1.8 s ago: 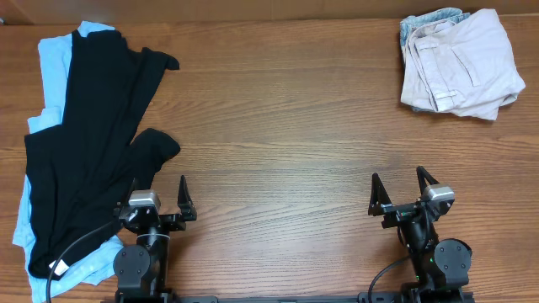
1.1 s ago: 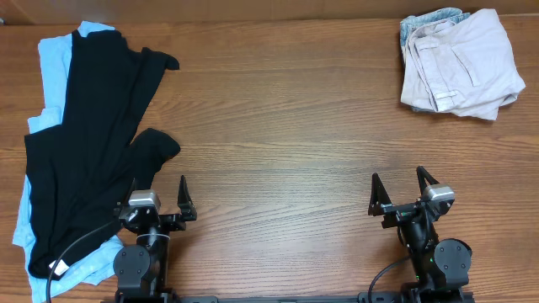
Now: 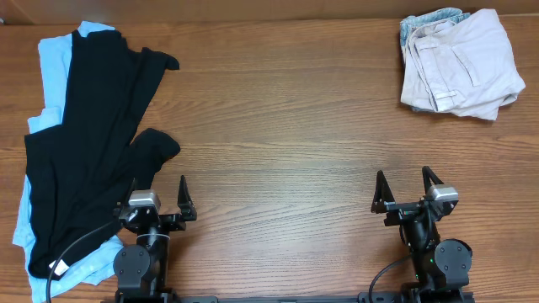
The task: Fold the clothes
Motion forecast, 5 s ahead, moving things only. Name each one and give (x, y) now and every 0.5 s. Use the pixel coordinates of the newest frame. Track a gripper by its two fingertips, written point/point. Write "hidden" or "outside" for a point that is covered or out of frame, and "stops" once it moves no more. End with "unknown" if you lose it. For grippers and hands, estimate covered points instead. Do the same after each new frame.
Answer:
black t-shirt: (93, 160) (93, 160) (93, 160) (93, 160) (93, 160) (93, 160) (93, 160) (123, 138) (194, 103) (242, 90) (269, 93)
robot's left gripper: (137, 180)/(182, 176) (147, 170)/(192, 174) (138, 164)/(188, 170) (147, 119)/(194, 125) (162, 123)/(199, 127) (148, 149)/(182, 149) (162, 153)/(166, 153) (221, 75)/(221, 75) (287, 13)/(288, 13) outside outside
robot's right gripper: (379, 173)/(423, 168) (390, 166)/(436, 160) (398, 164)/(447, 157) (391, 136)/(439, 134) (343, 113)/(378, 107) (333, 120)/(362, 114) (336, 121)/(363, 116) (337, 123)/(362, 118) (342, 124)/(366, 123) (297, 116)/(321, 107) (297, 121)/(321, 115)

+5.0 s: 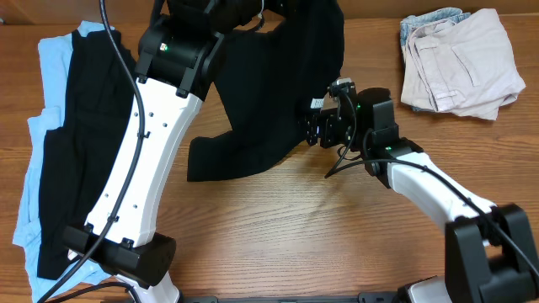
black t-shirt: (269, 93) (268, 93) (265, 85) (269, 57) (244, 84) (227, 120) (215, 105) (182, 135) (229, 129) (277, 122) (271, 123)
robot's left gripper: outside outside outside outside outside outside outside outside outside outside outside/(232, 7)
robot's right gripper: (297, 121)/(321, 115) (291, 119)/(301, 114) (307, 118)/(307, 118) (376, 85)/(376, 85) (434, 118)/(434, 118) (426, 112)/(426, 112) (421, 117)/(421, 117) (403, 124)/(403, 124) (384, 109)/(384, 109) (401, 76)/(409, 78) (384, 70)/(423, 78)

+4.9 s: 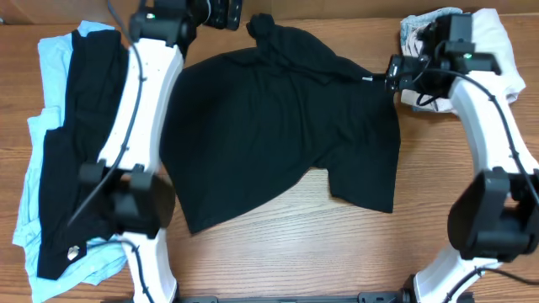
robot's left gripper: outside/(236, 1) (139, 82)/(195, 82) (165, 176)/(212, 168) (186, 226)/(222, 215) (193, 231)/(214, 223) (187, 234)/(207, 226) (194, 231)/(194, 231) (191, 162)/(191, 162) (198, 175)/(198, 175) (210, 209)/(210, 209) (224, 190)/(224, 190)
robot's right gripper: (385, 74)/(424, 82) (391, 87)/(434, 94) (384, 100)/(424, 111) stops

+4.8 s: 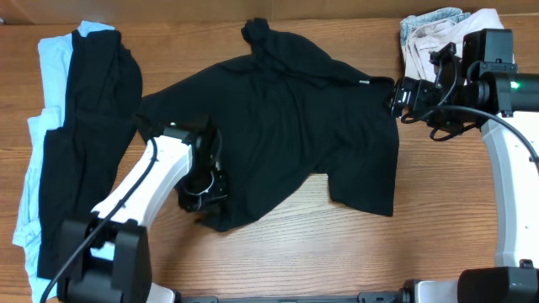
robot's left gripper: (220, 210)/(220, 210) (208, 178)/(242, 172) (177, 182)/(216, 173) (174, 204)/(201, 194) (188, 189)/(194, 186) (183, 195)/(183, 195) (169, 125)/(170, 125) (170, 99)/(171, 99) stops
robot's right gripper: (384, 104)/(424, 115) (384, 104)/(424, 116) (384, 105)/(424, 116) (384, 101)/(424, 112) (385, 101)/(425, 112) (385, 101)/(425, 112) (368, 135)/(403, 148) (332, 184)/(361, 193) (321, 212)/(349, 221) (329, 216)/(349, 224) (321, 225)/(343, 232)

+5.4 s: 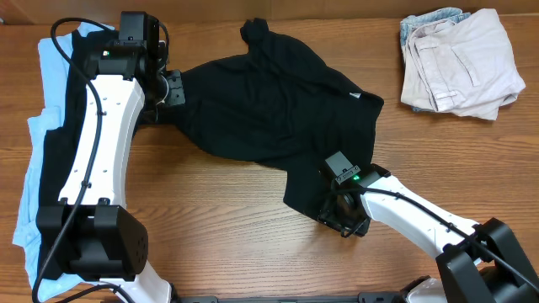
black t-shirt: (282, 120) (281, 120) (264, 99) (284, 114) (294, 138) (272, 180) (265, 152) (257, 125) stops
robot's left gripper: (170, 102)/(171, 102) (170, 104)/(171, 103) (153, 73)/(153, 73) (118, 33)/(118, 33) (59, 84)/(59, 84) (89, 72)/(89, 72) (148, 44)/(148, 44) (159, 38)/(187, 34) (141, 20)/(183, 13) (155, 13)/(197, 17) (185, 51)/(219, 56)
robot's right gripper: (327, 220)/(348, 228) (335, 226)/(335, 227) (371, 137)/(371, 137) (513, 74)/(513, 74) outside outside (421, 37)/(422, 37) (355, 36)/(363, 38) (359, 28)/(389, 36) (367, 43)/(401, 51) (366, 47)/(399, 56)

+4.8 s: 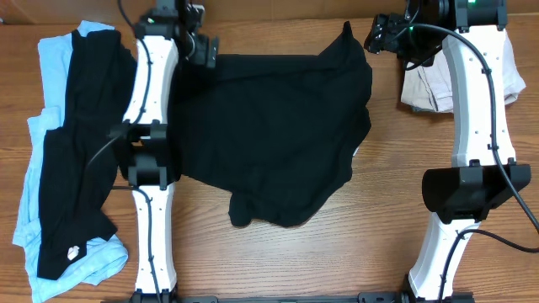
robot's left gripper: (183, 52)/(217, 56) (168, 56)/(203, 54) (162, 49)/(188, 44) (168, 49)/(188, 45) (179, 48)/(181, 48) (181, 11)/(181, 11) (165, 18)/(198, 8) outside (112, 29)/(165, 22) (117, 91)/(172, 85) (144, 120)/(189, 114)
robot's right gripper: (366, 47)/(399, 56) (366, 47)/(399, 56) (366, 48)/(399, 56) (366, 49)/(399, 57) (366, 49)/(400, 58) (366, 49)/(400, 58) (366, 49)/(400, 58) (379, 49)/(417, 58) (383, 70)/(428, 77) (391, 131)/(435, 144) (345, 154)/(372, 164)

